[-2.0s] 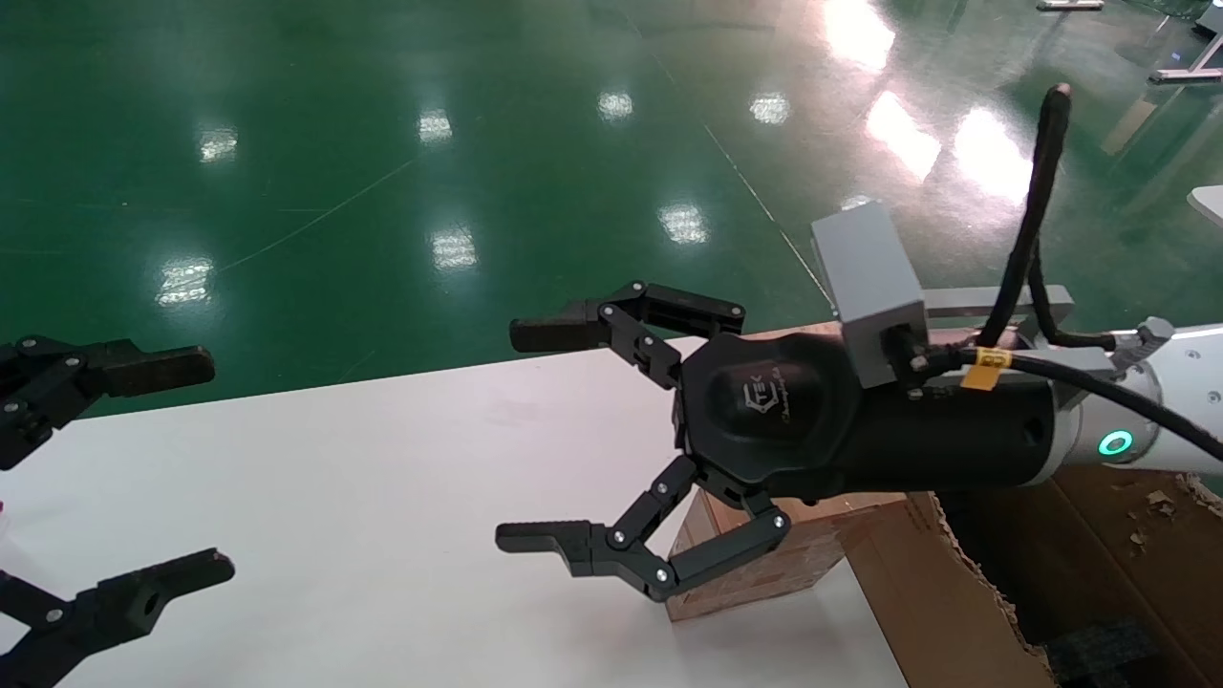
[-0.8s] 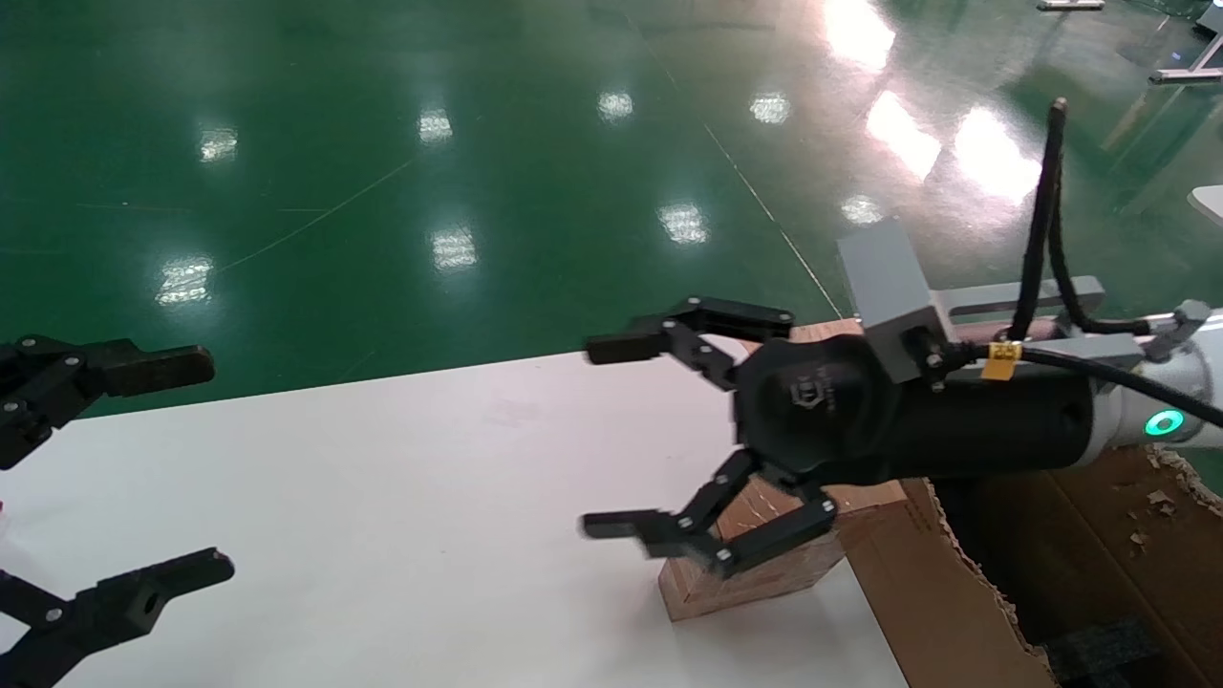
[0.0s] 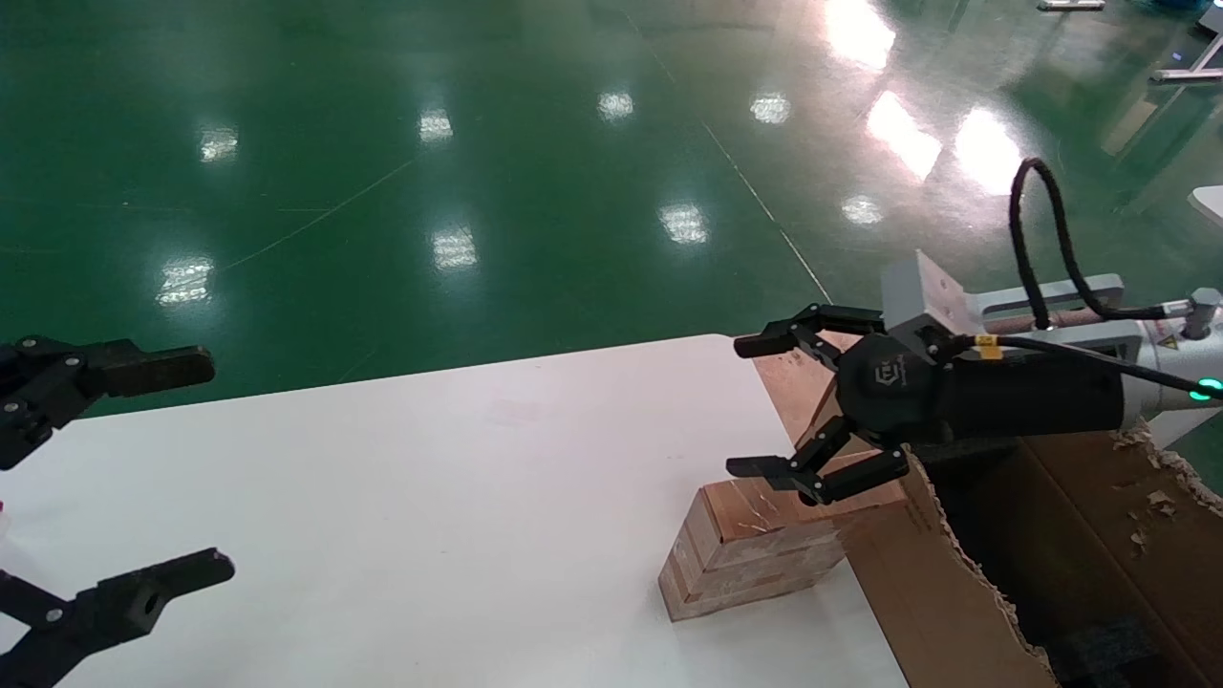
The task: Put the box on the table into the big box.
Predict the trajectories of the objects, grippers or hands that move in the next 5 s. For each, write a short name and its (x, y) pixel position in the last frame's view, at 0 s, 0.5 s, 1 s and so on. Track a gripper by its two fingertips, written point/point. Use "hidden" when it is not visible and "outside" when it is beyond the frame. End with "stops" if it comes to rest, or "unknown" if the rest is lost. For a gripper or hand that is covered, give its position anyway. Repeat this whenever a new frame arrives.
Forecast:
small brown cardboard box: (772, 535) (772, 535) (772, 535) (772, 535) (772, 535) (772, 535) (772, 535) (772, 535) (767, 475) (760, 376) (753, 276)
robot's left gripper: (94, 557)/(85, 377) (94, 557)/(85, 377) (94, 557)/(85, 377) (94, 557)/(85, 377) (94, 557)/(85, 377) (94, 557)/(85, 377) (94, 557)/(85, 377) (96, 555)/(86, 378) (110, 536)/(100, 387) (133, 492)/(126, 415) (138, 461)/(137, 440)
robot's right gripper: (726, 467)/(730, 371) (752, 516)/(748, 420) (783, 565)/(773, 468) (789, 546)/(776, 453) (787, 563)/(771, 469) (786, 564)/(768, 471) (784, 564)/(765, 472) (783, 563)/(765, 472) (777, 557)/(762, 481) (759, 522)/(752, 476) (755, 297)/(763, 261)

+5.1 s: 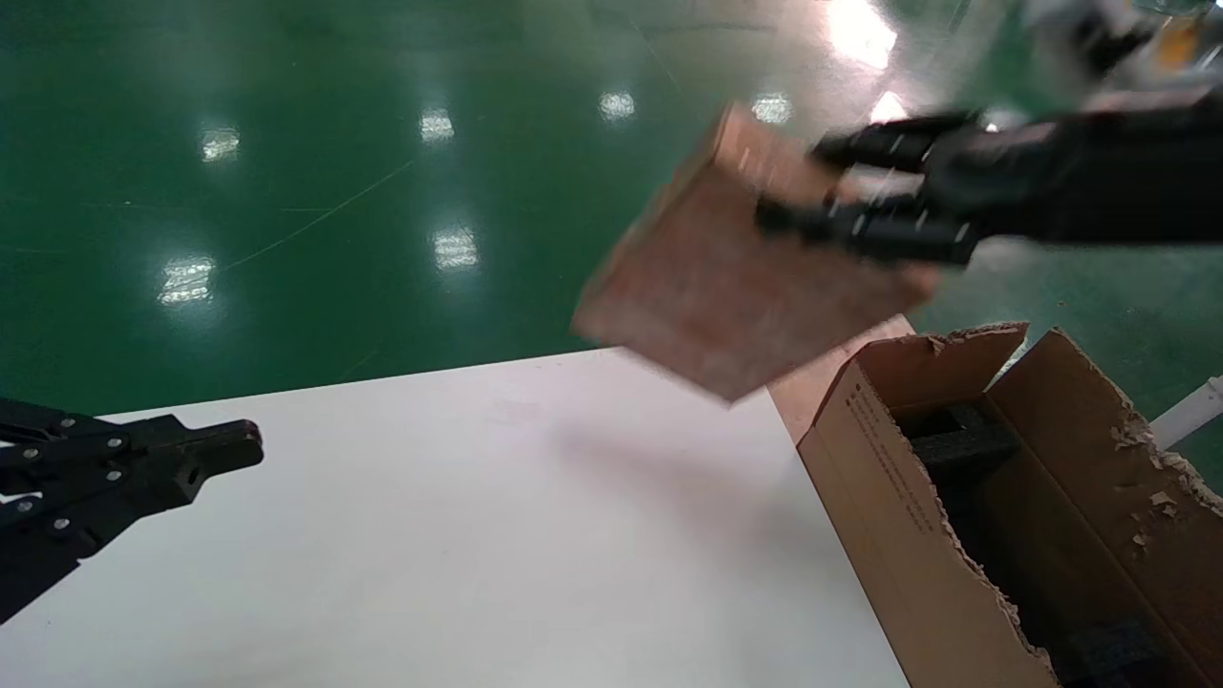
small brown cardboard box: (751, 256) (1008, 192) (1104, 366) (1134, 442) (1136, 455) (1139, 468) (1141, 469) (1144, 467) (1155, 476) (1142, 489) (1129, 503)
robot's right gripper: (780, 230)/(791, 194) (1030, 169)/(1060, 136) (1138, 312)/(1174, 293) (1181, 370)/(1219, 358) (1182, 391)/(1221, 380) (1186, 410)/outside (1174, 414)/(1212, 405) (1177, 412)/(1215, 406) outside (1191, 433)/outside (1199, 452)/outside

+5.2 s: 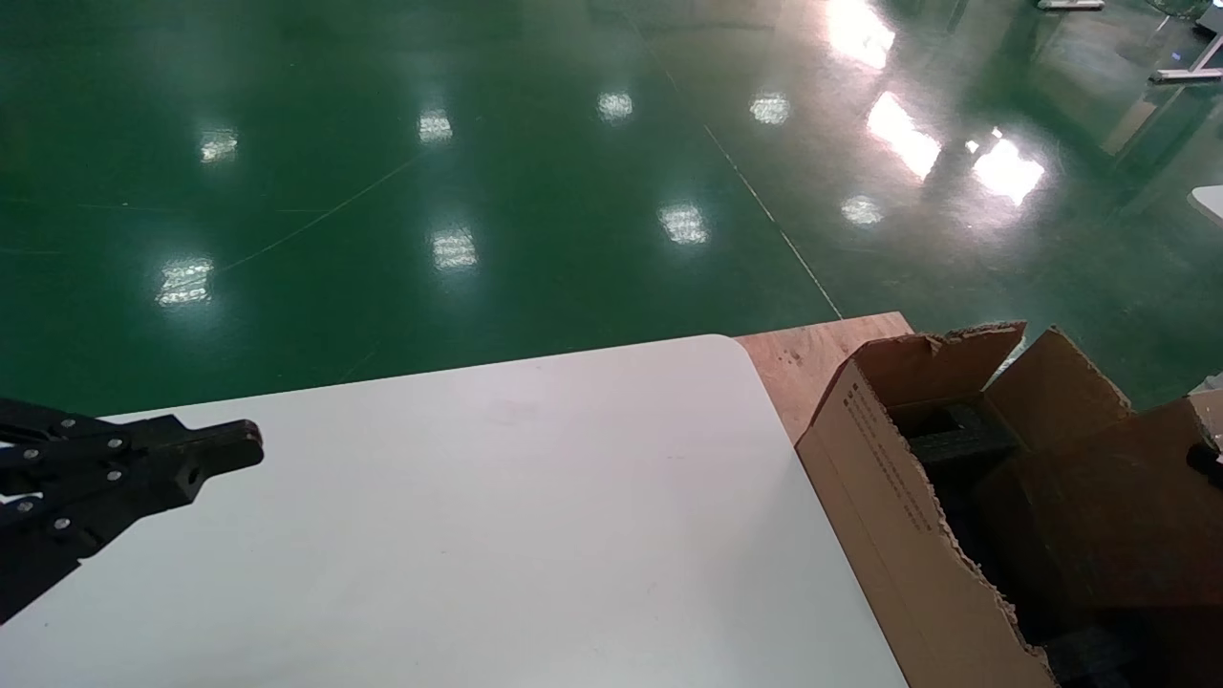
small brown cardboard box: (1124, 508) (1119, 519) (1114, 529) (1109, 538) (1103, 544) (1094, 539) (1043, 562) (1028, 571) stops
robot's left gripper: (138, 454)/(138, 445) (138, 454)/(138, 445) (138, 454)/(138, 445) (138, 454)/(138, 445) (138, 454)/(138, 445) (138, 458)/(137, 441) (134, 486)/(128, 418) (114, 529)/(104, 390) (96, 552)/(86, 378) stops
robot's right gripper: (1205, 455)/outside (1199, 456)/outside (1173, 472)/(1205, 469) (1161, 490)/(1192, 487) (1152, 499)/(1183, 495) (1148, 504)/(1181, 499) (1143, 501)/(1192, 494) (1106, 403)/(1176, 376) (1035, 324)/(1108, 274) (1036, 311)/(1109, 257) (938, 261)/(993, 183)

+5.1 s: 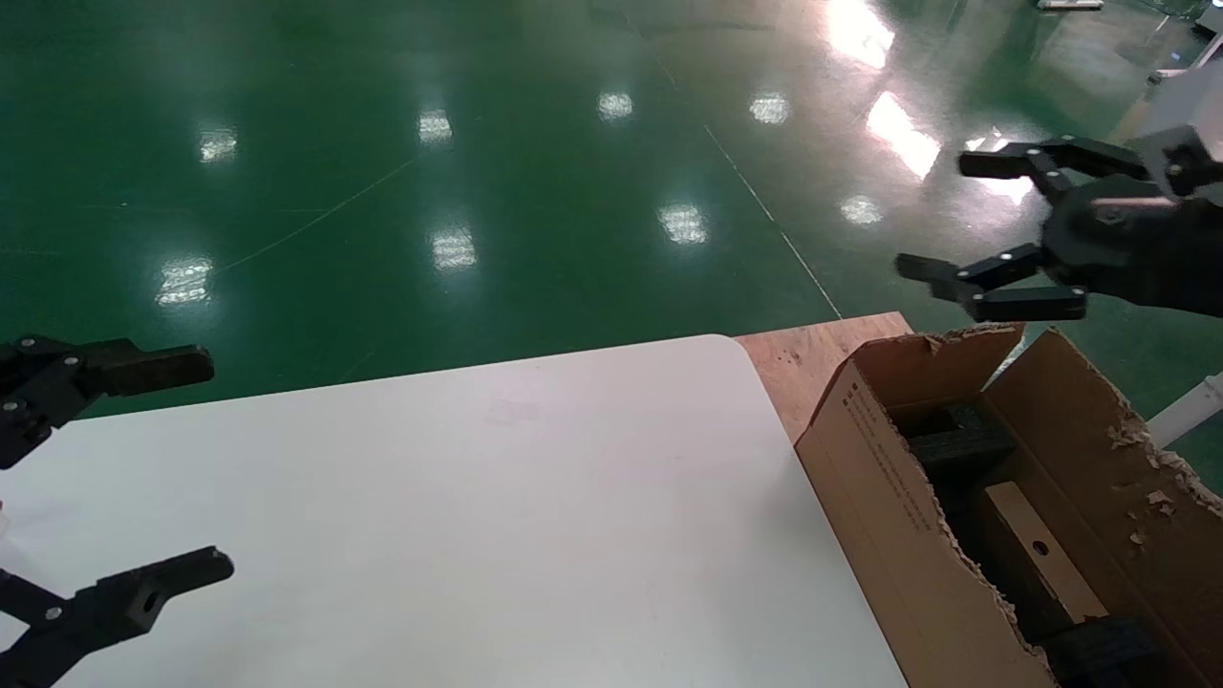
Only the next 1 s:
robot's right gripper: (903, 261)/(952, 177) (714, 314)/(738, 210) (556, 433)/(566, 298)

